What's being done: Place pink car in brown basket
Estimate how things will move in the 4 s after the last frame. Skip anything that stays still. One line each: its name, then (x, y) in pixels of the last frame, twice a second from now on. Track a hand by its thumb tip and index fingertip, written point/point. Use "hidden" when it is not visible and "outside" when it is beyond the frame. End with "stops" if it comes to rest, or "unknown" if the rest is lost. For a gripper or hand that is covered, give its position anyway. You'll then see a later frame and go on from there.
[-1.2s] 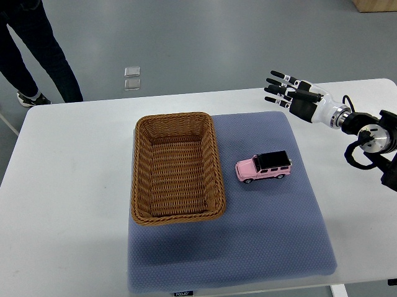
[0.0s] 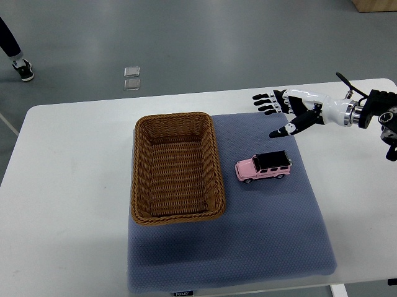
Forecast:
pink toy car with black roof: (264, 167) (264, 167) (264, 167) (261, 156) (257, 146) (246, 133) (186, 139) (169, 152) (176, 156)
white and black robot hand: (270, 135)/(253, 98) (284, 160)/(249, 127) (281, 172)/(247, 141) (276, 163)/(248, 134) (271, 153)/(250, 128) (259, 141)/(243, 118) (199, 146)/(183, 121) (181, 158)/(166, 134) (194, 130)/(185, 100)

